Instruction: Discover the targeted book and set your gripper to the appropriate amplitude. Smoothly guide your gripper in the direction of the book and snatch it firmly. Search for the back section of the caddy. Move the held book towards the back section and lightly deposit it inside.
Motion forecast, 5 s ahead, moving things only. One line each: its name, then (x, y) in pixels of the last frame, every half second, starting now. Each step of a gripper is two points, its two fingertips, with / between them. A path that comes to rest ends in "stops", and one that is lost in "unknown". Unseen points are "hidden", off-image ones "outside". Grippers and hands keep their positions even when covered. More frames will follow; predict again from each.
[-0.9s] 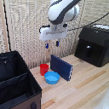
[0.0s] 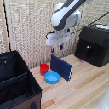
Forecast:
dark blue book: (61, 67) (61, 67) (61, 67) (61, 67) (61, 67) (61, 67) (62, 60) (64, 50) (66, 43) (66, 37) (64, 33)
gripper: (61, 49)/(54, 51) (62, 55)/(55, 58) (63, 61)/(56, 63) (63, 62)/(55, 64) (61, 63)/(56, 64) (59, 63)/(58, 64) (60, 56)/(58, 56) (63, 45)/(61, 46) (66, 38)/(64, 38) (68, 32)/(65, 32) (67, 27)/(65, 27)

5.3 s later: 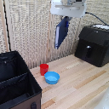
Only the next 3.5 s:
dark blue book: (62, 31) (58, 31) (51, 33) (42, 37) (30, 40) (17, 41) (8, 44) (0, 49)
gripper: (66, 26)/(63, 26) (62, 26)/(60, 25) (59, 26)/(57, 26) (49, 33)/(47, 32) (37, 35)/(35, 34) (24, 37)/(22, 36) (11, 35)/(9, 33) (4, 42)/(3, 41)

